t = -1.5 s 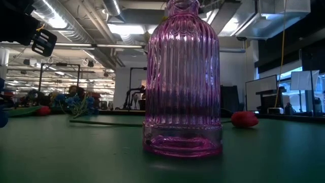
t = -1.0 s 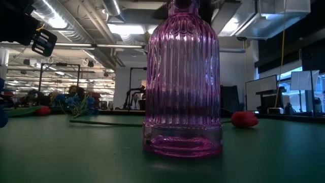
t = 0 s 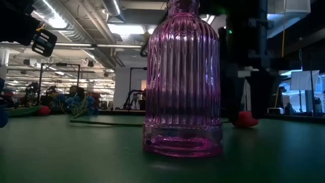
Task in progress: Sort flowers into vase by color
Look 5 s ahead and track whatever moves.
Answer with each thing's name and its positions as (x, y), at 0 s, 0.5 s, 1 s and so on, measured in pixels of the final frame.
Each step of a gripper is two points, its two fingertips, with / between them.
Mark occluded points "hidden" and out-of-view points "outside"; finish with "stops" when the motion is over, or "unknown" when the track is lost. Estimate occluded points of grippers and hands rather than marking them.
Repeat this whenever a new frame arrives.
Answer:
red tulip with bare stem: (170, 121) (149, 122) (128, 122) (110, 123) (108, 123) (117, 122) (135, 115) (133, 77) hidden hidden hidden
robot's right gripper: (229, 118)/(250, 114) (196, 121)/(219, 118) (157, 102)/(179, 108) (158, 104)/(182, 109) (148, 100)/(174, 106) (145, 112)/(166, 117) (158, 115)/(158, 116) (114, 45)/(114, 45) outside outside outside

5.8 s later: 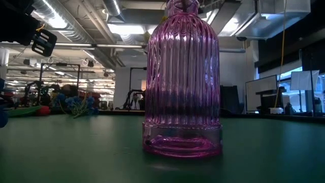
pink ribbed glass vase: (183, 81) (205, 87) (245, 87) (264, 86) (282, 85) (285, 84) stops
red tulip with bare stem: (184, 3) (201, 13) (206, 12) (239, 18) (273, 24) (279, 25) stops
blue flower bunch: (76, 105) (76, 105) (76, 105) (76, 105) (76, 105) (76, 105) (76, 105) (79, 105) (115, 57) (122, 10) hidden
robot's left gripper: (35, 23)/(34, 22) (36, 4)/(35, 3) outside outside (103, 8)/(103, 8) (96, 72)/(99, 72) (75, 97)/(85, 97) (79, 114)/(85, 114) (118, 66)/(118, 66) outside (186, 2)/(186, 1)
robot's right gripper: outside outside outside outside outside outside outside outside outside (216, 1)/(212, 21) outside/(187, 15)

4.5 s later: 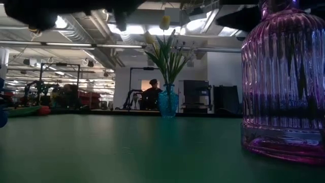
blue flower bunch: (122, 10) hidden hidden hidden hidden hidden hidden hidden (277, 21) (275, 35) (274, 43)
robot's left gripper: outside (186, 2)/(186, 1) (187, 3)/(188, 1) outside outside (70, 74)/(73, 72) (13, 104)/(19, 105) (21, 105)/(26, 106) (33, 103)/(39, 105) (31, 104)/(38, 107) (28, 110)/(33, 115)
robot's right gripper: (216, 1)/(212, 21) outside/(187, 15) outside outside outside outside outside outside outside outside outside

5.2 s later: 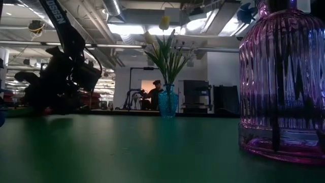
pink ribbed glass vase: (283, 84) (283, 84) (283, 84) (283, 84) (283, 84) (287, 83) (287, 83) (288, 83) (288, 83) (288, 83) (297, 82)
red tulip with bare stem: (278, 25) (278, 25) (278, 25) (278, 25) (278, 25) (283, 25) (283, 25) (283, 25) (283, 25) (284, 25) (295, 25)
blue flower bunch: (274, 43) (274, 43) (274, 43) (274, 43) (274, 43) (277, 42) (278, 43) (279, 43) (281, 43) (283, 43) (294, 45)
red tulip with green leaves: (27, 111) (51, 101) (28, 19) hidden hidden hidden hidden (282, 8) (285, 18) (287, 28) (301, 46)
blue flower bunch: (2, 108) (2, 111) (2, 115) stops
robot's left gripper: (32, 113)/(34, 114) (68, 100)/(69, 100) outside outside outside outside outside outside outside outside outside

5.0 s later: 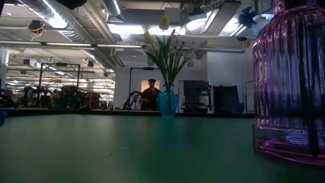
blue flower bunch: (2, 115) (2, 115) (2, 115) (7, 111) (48, 78) (122, 60) (178, 50) (193, 42) (196, 39) hidden hidden
robot's left gripper: outside outside outside outside outside (131, 81)/(131, 80) (174, 65)/(174, 64) (200, 56)/(200, 55) (200, 50)/(200, 49) (173, 32)/(175, 25) (139, 25)/(136, 15)
robot's right gripper: outside outside outside outside outside (291, 21)/(282, 30) (233, 63)/(233, 76) (188, 48)/(188, 62) (184, 44)/(184, 48) (210, 26)/(210, 26) (293, 6)/(291, 7)

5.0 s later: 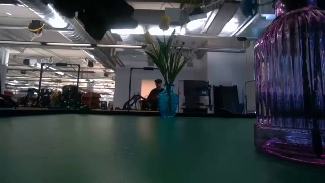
pink ribbed glass vase: (298, 82) (298, 82) (298, 82) (285, 83) (282, 84) (278, 84) (275, 84) (274, 84) (251, 87) (223, 90) (194, 94)
red tulip with bare stem: (297, 25) (297, 25) (297, 25) (280, 25) (276, 26) (273, 28) (270, 28) (269, 28) (248, 32) (221, 36) (194, 41)
blue flower bunch: (295, 45) (295, 45) (295, 45) (280, 44) (274, 44) (268, 43) (265, 43) (264, 43) (243, 45) (217, 46) (191, 48)
red tulip with green leaves: (302, 46) (302, 46) (302, 46) (287, 46) (283, 46) (278, 46) (276, 46) (275, 46) (253, 45) (224, 44) (196, 43)
blue flower bunch: hidden hidden hidden (277, 8) (276, 20) (274, 35) (272, 42) (272, 43) (250, 44) (223, 45) (196, 46)
robot's left gripper: (139, 25)/(136, 15) (157, 50)/(158, 41) (171, 75)/(172, 65) (206, 82)/(212, 73) (221, 69)/(229, 60) (222, 67)/(230, 58) (212, 41)/(218, 30) (190, 13)/outside outside outside outside
robot's right gripper: (293, 6)/(291, 7) outside outside outside outside outside outside outside outside (284, 76)/(268, 88) (193, 89)/(205, 92)

